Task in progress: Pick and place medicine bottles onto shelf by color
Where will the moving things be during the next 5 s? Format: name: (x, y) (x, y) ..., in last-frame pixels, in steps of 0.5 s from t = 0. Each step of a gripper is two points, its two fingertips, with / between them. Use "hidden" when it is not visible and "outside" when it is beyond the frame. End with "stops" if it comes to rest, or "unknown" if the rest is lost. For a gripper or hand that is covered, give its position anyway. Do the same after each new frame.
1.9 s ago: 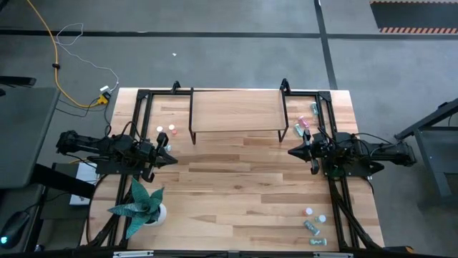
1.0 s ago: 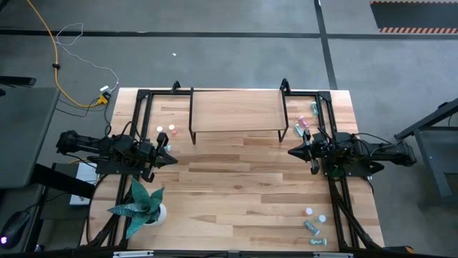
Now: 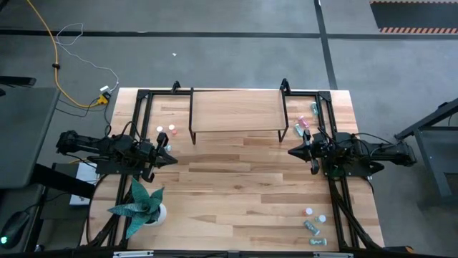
robot's left gripper: (177, 162)/(177, 162) (177, 159)/(177, 159) (176, 132)/(176, 137) (165, 126)/(172, 135) (169, 123)/(171, 132) (171, 121)/(172, 129) (172, 122)/(172, 131) (171, 124)/(172, 131) (172, 127)/(173, 131) (170, 125)/(171, 130) (163, 110)/(165, 115)

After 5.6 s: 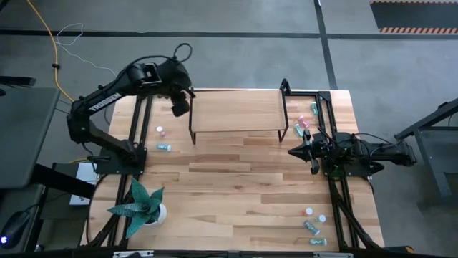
robot's left gripper: (184, 90)/(186, 95) (201, 107)/(203, 112) (201, 104)/(202, 109) (200, 94)/(203, 98) (199, 95)/(201, 99) (196, 93)/(199, 97) (196, 94)/(199, 98) (196, 94)/(199, 99) (195, 93)/(200, 100) (194, 79)/(200, 86) (191, 88)/(195, 96)

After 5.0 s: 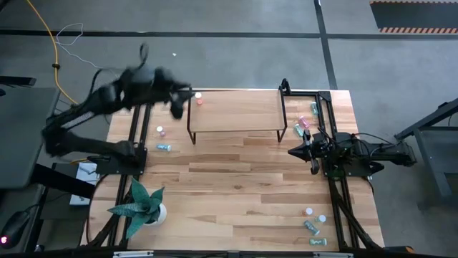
robot's left gripper: (191, 88)/(195, 96) (181, 136)/(178, 145) (182, 144)/(180, 153) stops
robot's right gripper: (288, 152)/(288, 152) (288, 152)/(288, 152) (288, 141)/(288, 141) (290, 145)/(290, 144) (265, 146)/(266, 136) (272, 167)/(279, 153) (302, 214)/(316, 202) (301, 218)/(315, 207) (303, 215)/(313, 206) (305, 214)/(311, 208) (308, 213)/(311, 209)

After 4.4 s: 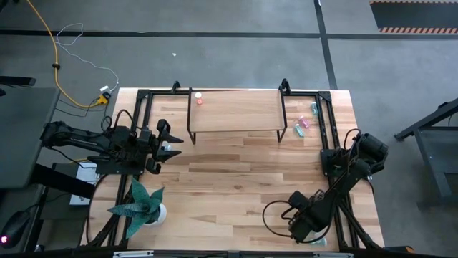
robot's right gripper: (304, 214)/(311, 207) (307, 212)/(311, 209) (283, 214)/(286, 211) (254, 157)/(256, 153) (271, 112)/(275, 109) (278, 117)/(282, 114) (273, 116)/(277, 113) (271, 115)/(275, 113) (272, 115)/(276, 113) (273, 113)/(278, 110) (273, 116)/(283, 109)

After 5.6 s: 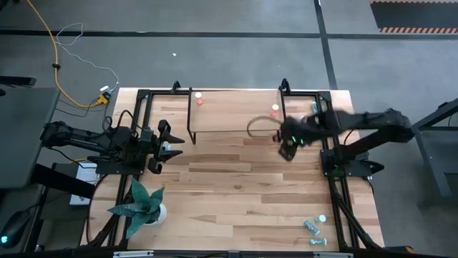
robot's left gripper: (185, 142)/(183, 151) (185, 142)/(183, 151) (185, 142)/(183, 151) (186, 144)/(185, 154) (185, 146)/(187, 154) (177, 156)/(179, 163) (162, 148)/(164, 155) (160, 146)/(162, 153) (164, 150)/(165, 157) (175, 148)/(176, 156) (167, 145)/(172, 151)
robot's right gripper: (281, 147)/(289, 138) (255, 162)/(258, 149) (254, 158)/(258, 146) stops

